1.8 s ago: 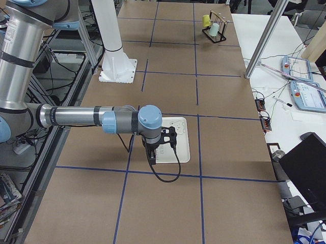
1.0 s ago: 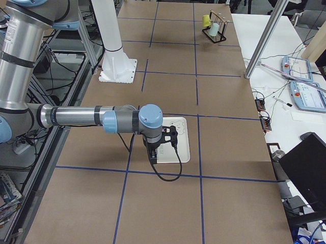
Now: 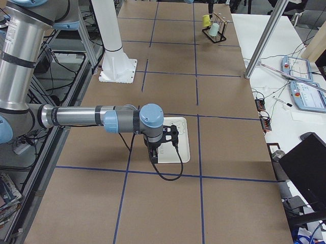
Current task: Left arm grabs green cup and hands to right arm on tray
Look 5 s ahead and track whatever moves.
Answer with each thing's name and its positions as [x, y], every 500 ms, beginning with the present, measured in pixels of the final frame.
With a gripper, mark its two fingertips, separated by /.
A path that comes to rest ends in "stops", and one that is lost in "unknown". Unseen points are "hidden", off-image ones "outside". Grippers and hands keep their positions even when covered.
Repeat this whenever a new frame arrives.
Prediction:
pale green cup: [214, 29] [214, 29] [214, 29] [214, 29] [214, 29] [214, 29] [214, 29] [214, 29] [214, 23] [215, 15] [213, 11]
left gripper: [155, 163]/[155, 160] [155, 163]/[155, 160] [155, 163]/[155, 160] [155, 163]/[155, 160] [155, 163]/[155, 160] [155, 163]/[155, 160] [155, 163]/[156, 160] [155, 163]/[156, 160] [157, 162]/[157, 159] [159, 161]/[159, 157] [162, 154]/[161, 150]
right gripper: [211, 18]/[210, 15] [212, 22]/[212, 20] [214, 27]/[214, 24] [213, 30]/[213, 27] [213, 30]/[213, 27] [214, 30]/[214, 27] [215, 29]/[214, 27] [215, 29]/[214, 26] [216, 22]/[215, 20] [216, 14]/[216, 11] [215, 9]/[214, 7]

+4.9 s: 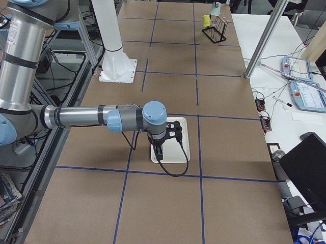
pale green cup: [215, 9] [209, 17] [202, 24] [193, 31] [180, 38] [174, 39] [169, 37] [165, 36] stops
left gripper: [160, 160]/[160, 156] [166, 140]/[165, 136] [172, 119]/[171, 115] [172, 94]/[172, 89] [168, 63]/[167, 56] [165, 52]/[164, 44] [162, 45]/[160, 36] [159, 39]/[157, 29] [161, 37]/[159, 29] [161, 35]/[161, 29] [161, 34]/[161, 30]
right gripper: [217, 8]/[216, 5] [210, 14]/[209, 12] [204, 21]/[201, 19] [195, 27]/[191, 26] [182, 34]/[177, 32] [177, 33]/[171, 32] [173, 32]/[166, 31] [169, 30]/[162, 29] stops

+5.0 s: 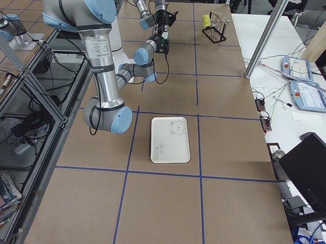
pale green cup: [164, 35] [164, 35] [164, 35] [167, 42] [175, 56] [181, 73] [185, 100] [182, 115] [177, 127] [176, 132] [176, 131]
left gripper: [161, 34]/[161, 30] [161, 33]/[161, 30] [161, 33]/[161, 30] [166, 40]/[165, 38] [174, 56]/[174, 53] [181, 73]/[181, 71] [185, 98]/[185, 95] [181, 112]/[181, 109] [176, 124]/[176, 122] [175, 129]/[175, 127] [175, 128]/[175, 125]
right gripper: [166, 30]/[160, 29] [168, 30]/[161, 28] [171, 29]/[162, 28] [177, 32]/[169, 30] [188, 37]/[182, 36] [195, 37]/[191, 36] [193, 24]/[191, 22] outside outside outside outside

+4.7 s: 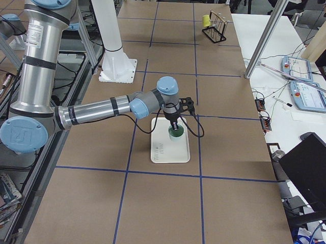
left gripper: [176, 130]/[176, 127] [175, 126]/[175, 124] [174, 123]/[174, 121] [172, 126]/[172, 124] [173, 130]/[173, 126] [175, 133]/[175, 128] [176, 139]/[175, 133] [169, 154]/[169, 148] [163, 166]/[163, 160] stops

